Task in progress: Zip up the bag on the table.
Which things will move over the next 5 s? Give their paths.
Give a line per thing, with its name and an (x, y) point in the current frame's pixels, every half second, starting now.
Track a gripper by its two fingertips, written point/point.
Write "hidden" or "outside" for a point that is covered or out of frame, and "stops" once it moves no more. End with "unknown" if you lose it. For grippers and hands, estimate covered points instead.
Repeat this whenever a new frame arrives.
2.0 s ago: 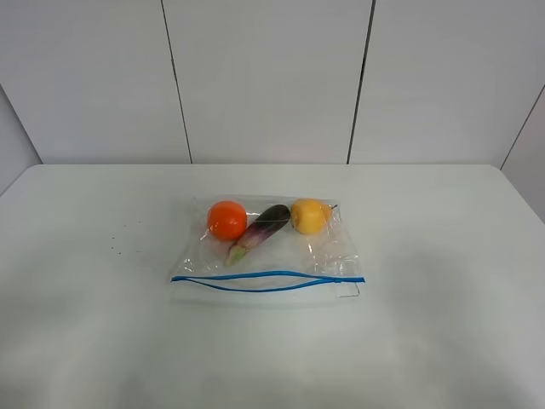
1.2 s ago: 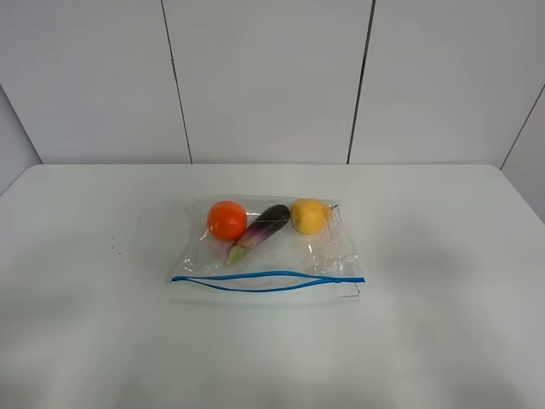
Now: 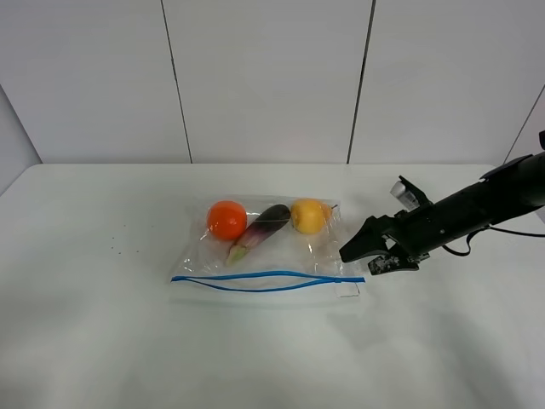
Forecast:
clear zip bag with blue zipper and produce: (267, 244) (267, 243) (267, 243) (267, 243) (266, 242) (266, 241) (266, 241) (266, 240) (265, 239) (265, 237) (268, 230)
right gripper: (341, 256)/(370, 268) (339, 254)/(361, 270) (337, 252)/(353, 271) (327, 251)/(339, 270) (328, 251)/(336, 267) (331, 256)/(336, 265) (332, 257)/(336, 264) (334, 258)/(336, 263) (333, 257)/(335, 262) (333, 254)/(335, 258) (336, 239)/(338, 244)

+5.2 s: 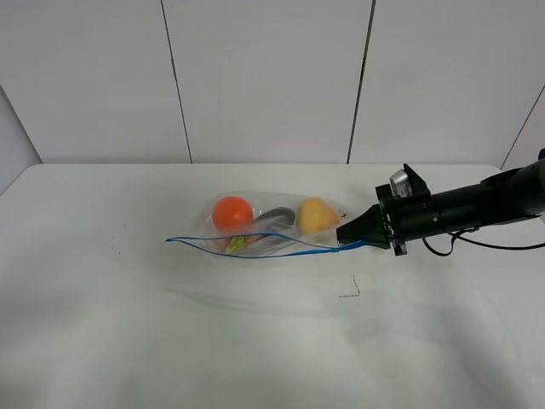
left gripper: outside outside (95, 172)/(43, 112) (224, 225)/(187, 153) (312, 262)/(299, 202) (334, 256)/(330, 214) (335, 250)/(334, 221) (332, 238)/(332, 233) stops
right gripper: (337, 233)/(339, 239) (338, 234)/(339, 239) (338, 233)/(340, 239) (338, 227)/(340, 232) (338, 221)/(340, 227) stops

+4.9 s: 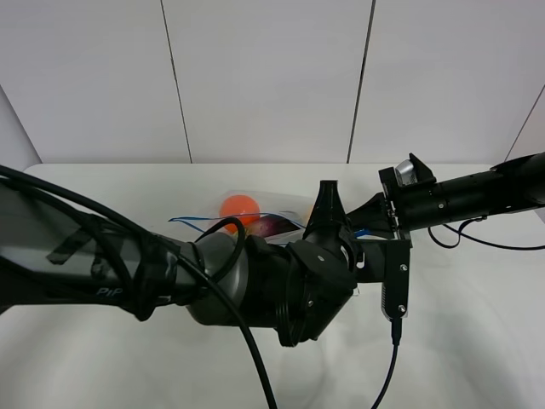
clear zip bag with blue zipper and produce: (274, 221) (274, 221) (274, 221) (275, 220) (277, 219) (279, 218) (284, 216) stops
left gripper: (330, 236)/(330, 233) (330, 236)/(330, 233) (330, 236)/(330, 233) (322, 235)/(322, 231) (303, 232)/(303, 229) (284, 229)/(284, 226) (264, 223)/(264, 220) (247, 219)/(247, 215) (226, 215)/(226, 212) (220, 213)/(220, 210) (213, 212)/(213, 209)
right gripper: (340, 221)/(341, 226) (340, 221)/(341, 226) (340, 221)/(341, 226) (340, 221)/(341, 227) (340, 223)/(341, 228) (340, 225)/(342, 230) (350, 224)/(352, 229) stops

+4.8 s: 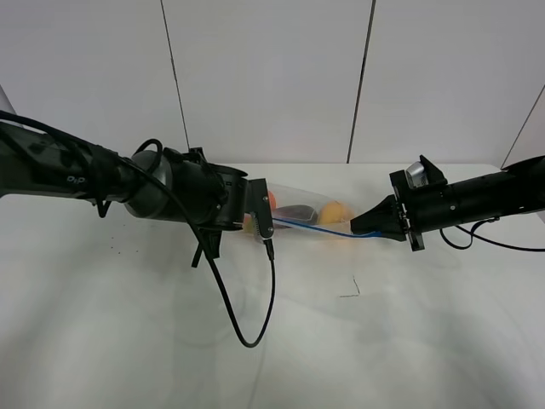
left gripper: (216, 213)/(216, 210) (209, 211)/(209, 207) (208, 210)/(208, 206) (202, 211)/(202, 206) (210, 216)/(196, 177) (152, 197)/(136, 147) (49, 164)/(39, 115) (24, 204)/(12, 170) outside outside outside

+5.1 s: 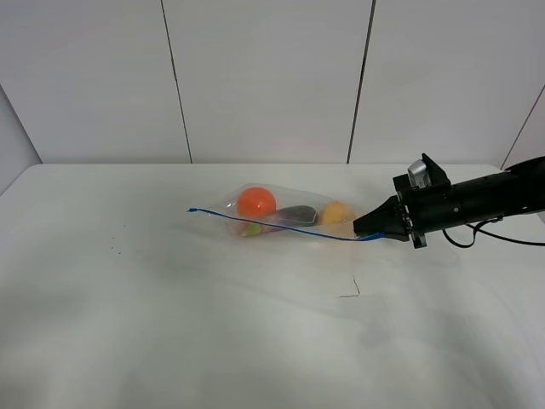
clear zip bag with blue zipper and produce: (288, 215) (288, 215) (288, 215) (288, 215) (288, 217) (289, 224) (291, 233) (291, 244) stops
right gripper: (353, 227)/(355, 232) (353, 227)/(355, 232) (353, 227)/(355, 232) (353, 226)/(356, 232) (349, 219)/(359, 235) (347, 212)/(366, 241) (373, 214)/(406, 234) (445, 209)/(503, 208) (466, 199)/(502, 196) (508, 233)/(543, 247) outside

